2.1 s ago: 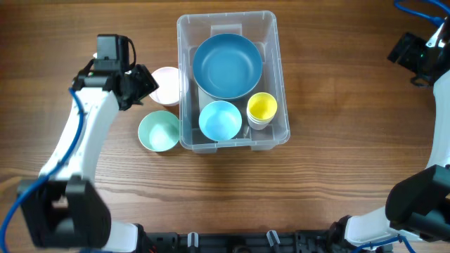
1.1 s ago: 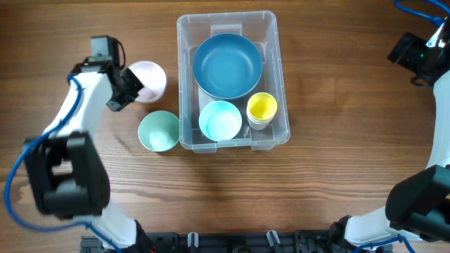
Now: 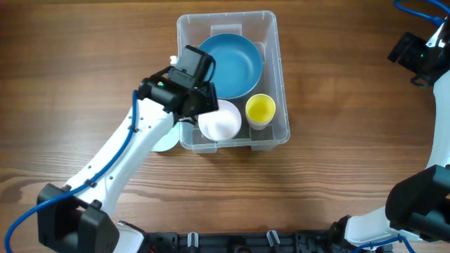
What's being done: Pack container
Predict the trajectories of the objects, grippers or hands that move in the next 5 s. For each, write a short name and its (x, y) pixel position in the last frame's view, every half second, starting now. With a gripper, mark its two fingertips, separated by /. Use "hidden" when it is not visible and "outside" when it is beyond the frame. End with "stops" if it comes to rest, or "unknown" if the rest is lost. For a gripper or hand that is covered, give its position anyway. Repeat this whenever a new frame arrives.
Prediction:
mint green bowl: (159, 131) (159, 131) (159, 131) (161, 130) (157, 91) (193, 97) (219, 117) stops
robot's left gripper: (189, 103)/(211, 98) (125, 116)/(147, 102) (138, 146)/(156, 132) (148, 150)/(156, 142) (135, 104)/(136, 104) (182, 98)/(185, 97) (175, 104)/(209, 93) (108, 98)/(139, 76) (90, 101)/(120, 76) stops
robot's right gripper: (399, 50)/(434, 69) (399, 50)/(434, 69) (399, 50)/(434, 69) (399, 50)/(434, 69) (399, 50)/(434, 69) (399, 50)/(434, 69) (399, 50)/(434, 69) (399, 50)/(434, 69) (399, 50)/(434, 69) (403, 45)/(440, 64) outside

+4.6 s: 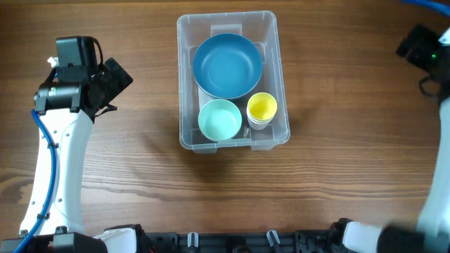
robot's left gripper: (90, 101)/(120, 76) (90, 101)/(120, 76) (90, 101)/(119, 76) (90, 101)/(119, 76) (90, 101)/(119, 76) (90, 101)/(119, 76) (90, 101)/(119, 76) (90, 101)/(119, 76) (89, 101)/(119, 76) (42, 167)/(78, 145) (55, 232)/(90, 219)
robot's right gripper: (412, 36)/outside outside (415, 176)/outside (339, 113)/(386, 107) (323, 125)/(365, 118) (315, 129)/(353, 123) (312, 132)/(349, 127) stops

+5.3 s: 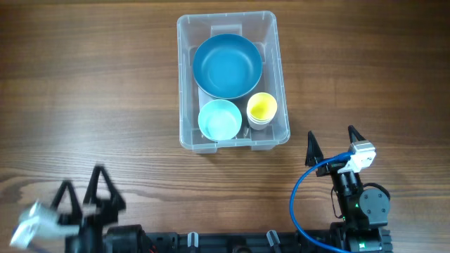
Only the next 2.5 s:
robot's left gripper: (68, 180)/(99, 164) (106, 139)/(133, 128) (105, 138)/(142, 133) stops

